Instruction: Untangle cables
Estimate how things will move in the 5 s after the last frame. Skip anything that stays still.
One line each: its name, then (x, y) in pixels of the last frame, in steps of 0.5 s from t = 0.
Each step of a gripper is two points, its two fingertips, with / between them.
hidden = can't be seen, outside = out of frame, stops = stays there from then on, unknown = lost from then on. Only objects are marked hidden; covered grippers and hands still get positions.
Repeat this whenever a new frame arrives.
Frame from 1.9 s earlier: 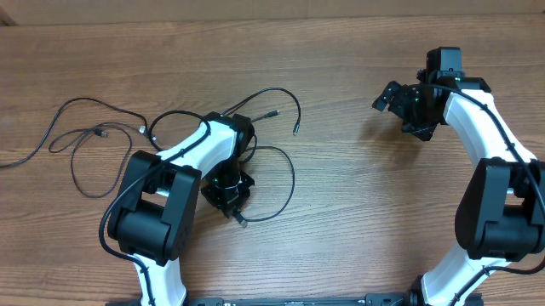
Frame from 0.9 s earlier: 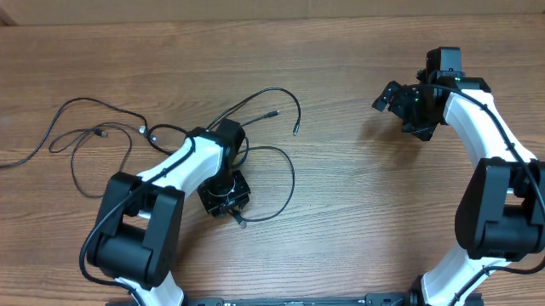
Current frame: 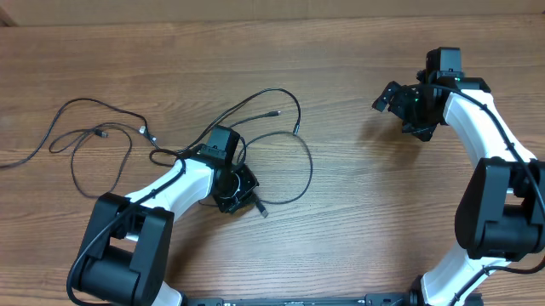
black USB cable: (263, 159) (264, 158) (266, 156) (256, 156) (253, 156) (246, 156) (240, 146) (244, 148) (243, 155) stops
robot's left gripper: (254, 203)/(255, 203) (255, 202)/(255, 202) (233, 199)/(246, 193) (215, 180)/(223, 176) (216, 176)/(216, 176) (213, 187)/(213, 187) (210, 130)/(210, 130) (216, 142)/(216, 142) (221, 164)/(229, 164) (207, 173)/(236, 173) (209, 172)/(231, 172)

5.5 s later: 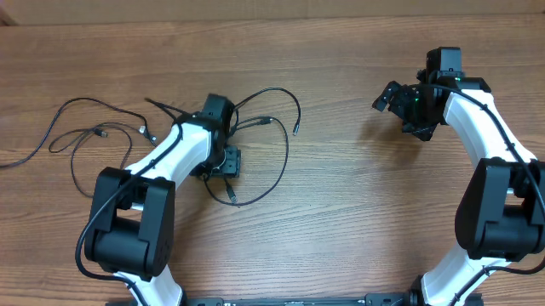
robot's left gripper: (206, 171)/(232, 171) (196, 158)/(225, 159) (195, 165)/(224, 166) (194, 163)/(226, 164) (199, 165)/(227, 164) (205, 164)/(234, 163) stops

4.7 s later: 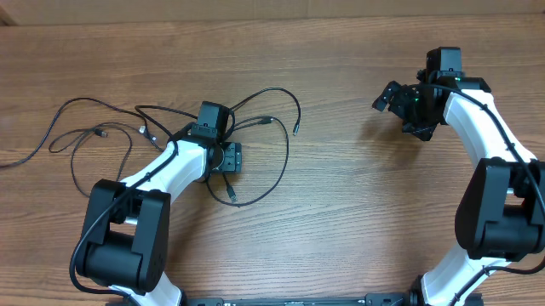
black USB cable: (243, 157) (244, 158) (245, 158) (247, 159) (248, 159) (242, 151) (225, 130) (196, 129) (185, 139) stops
robot's left gripper: (205, 162)/(235, 162) (205, 162)/(235, 162) (212, 162)/(229, 162) (220, 162)/(222, 162) (221, 165)/(221, 165) (221, 162)/(221, 162) (164, 93)/(164, 93) (81, 121)/(81, 121) (77, 153)/(108, 128) (136, 135)/(155, 119) (206, 141)/(223, 135)

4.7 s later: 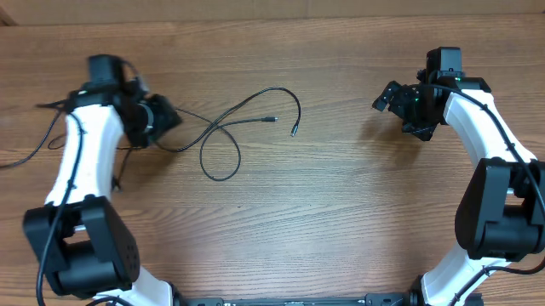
black USB cable: (185, 139) (185, 139) (185, 139) (185, 139) (182, 139) (172, 126) (147, 128) (125, 158) (121, 164) stops
robot's left gripper: (168, 134)/(185, 122) (224, 153)/(240, 149) (227, 151)/(241, 147) (226, 151)/(240, 148) (229, 149)/(232, 148) (220, 135)/(221, 135) (123, 100)/(123, 100) (75, 140)/(106, 112) (112, 147)/(144, 118) stops

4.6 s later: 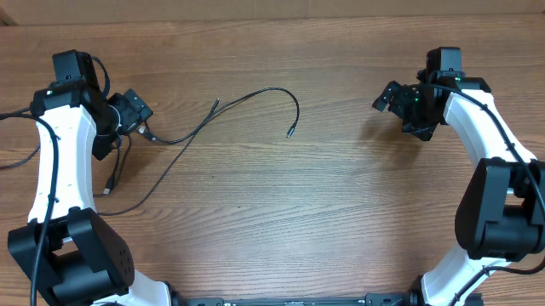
robot's left gripper: (115, 147)/(146, 117) (116, 147)/(146, 117) (116, 147)/(146, 117) (116, 147)/(146, 117) (116, 147)/(146, 117) (117, 148)/(147, 118) (97, 135)/(130, 102) (82, 132)/(118, 97) (88, 137)/(123, 102) (104, 160)/(138, 127) (118, 190)/(152, 159)

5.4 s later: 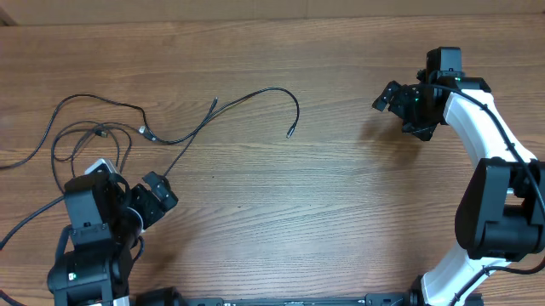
robot's left gripper: (128, 210)/(164, 181) (134, 219)/(169, 191) (128, 213)/(164, 190) (99, 186)/(141, 174) (97, 179)/(140, 170) (132, 179)/(169, 170) (151, 184)/(186, 176) (145, 177)/(181, 170) (147, 185)/(182, 175) (145, 185)/(179, 175) (132, 189)/(168, 174)

